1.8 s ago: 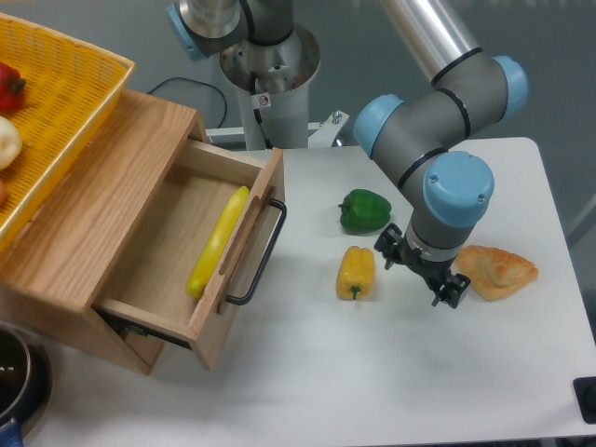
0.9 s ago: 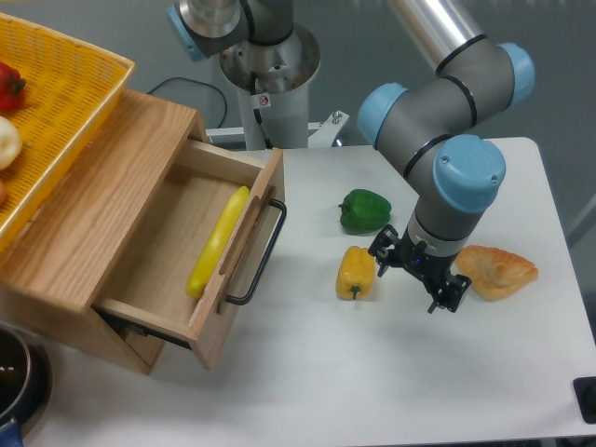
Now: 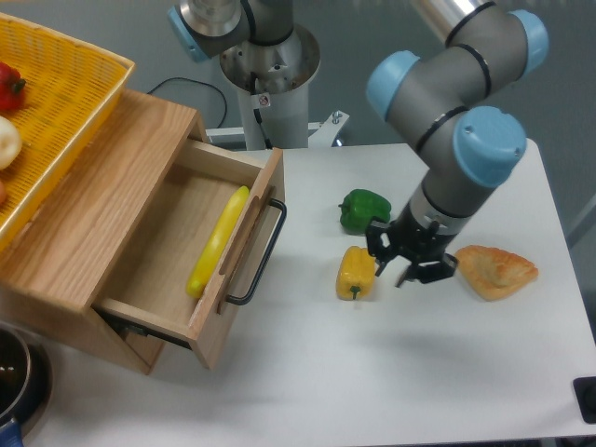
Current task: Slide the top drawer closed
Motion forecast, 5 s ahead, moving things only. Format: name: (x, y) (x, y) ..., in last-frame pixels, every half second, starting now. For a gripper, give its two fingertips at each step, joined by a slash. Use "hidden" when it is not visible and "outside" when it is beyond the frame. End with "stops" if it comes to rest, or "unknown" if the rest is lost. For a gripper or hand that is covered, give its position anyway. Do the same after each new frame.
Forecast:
wooden drawer with black handle: (194, 242) (194, 242) (194, 242) (194, 242) (192, 241) (188, 240) (183, 238) (176, 236) (168, 233) (159, 230) (149, 226)
yellow banana: (217, 242) (217, 242) (217, 242) (217, 242) (215, 241) (211, 240) (208, 238) (200, 236) (192, 233) (183, 230) (173, 226)
gripper: (399, 280)/(386, 273) (349, 270)/(345, 268) (331, 259)/(326, 257) (310, 263)/(305, 260) (294, 265)/(288, 262) (282, 263)/(276, 260) (269, 261)/(263, 257) (259, 258)/(252, 254) (254, 253)/(246, 249) (243, 254)/(234, 249) (231, 253)/(222, 248)

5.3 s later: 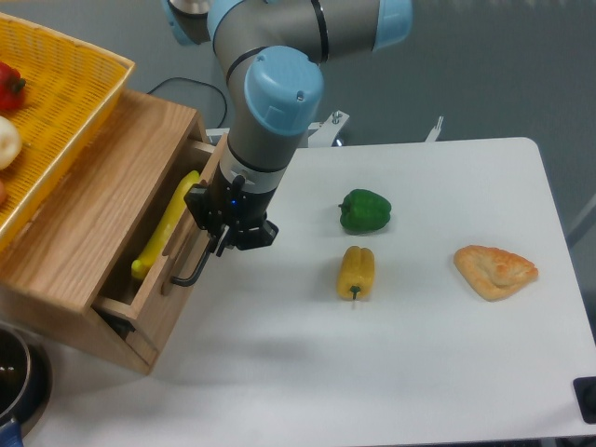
wooden drawer with black handle: (143, 224) (134, 221) (126, 218) (118, 215) (112, 213) (108, 212) stops
yellow banana: (168, 224) (158, 222) (150, 219) hidden hidden hidden hidden hidden hidden hidden hidden
gripper: (223, 253)/(214, 248) (212, 258)/(203, 253) (203, 258)/(193, 253) (190, 261)/(180, 256) (185, 262)/(175, 257) (177, 263)/(167, 258) (175, 263)/(165, 258) (174, 262)/(164, 257) (173, 263)/(163, 258) (211, 280)/(200, 276) (303, 288)/(286, 281)

